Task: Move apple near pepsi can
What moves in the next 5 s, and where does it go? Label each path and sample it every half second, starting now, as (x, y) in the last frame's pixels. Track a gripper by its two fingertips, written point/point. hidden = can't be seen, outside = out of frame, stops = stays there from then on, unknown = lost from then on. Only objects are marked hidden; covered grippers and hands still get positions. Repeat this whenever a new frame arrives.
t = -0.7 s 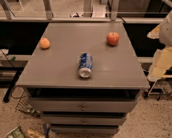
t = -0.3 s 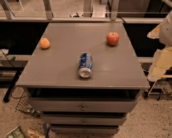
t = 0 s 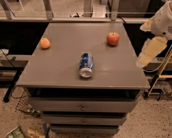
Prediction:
red apple: (113, 39) (113, 39) (113, 39) (113, 39) (113, 39) (113, 39) (112, 39) (113, 38) (112, 41) (108, 49) (105, 56)
robot gripper: (139, 65)/(141, 28) (129, 45)/(138, 16) (118, 35)/(131, 12) (108, 34)/(122, 15) (102, 37)/(116, 19) (105, 40)/(115, 26) (107, 41)/(113, 32) (110, 41)/(113, 33) (111, 46)/(113, 36) (108, 56)/(109, 43) (106, 62)/(105, 49)

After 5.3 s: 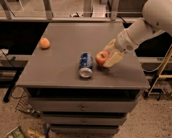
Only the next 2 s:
robot gripper: (105, 65)/(103, 51) (105, 66)/(103, 52) (105, 67)/(102, 52) (106, 68)/(103, 50) (109, 73)/(104, 43)

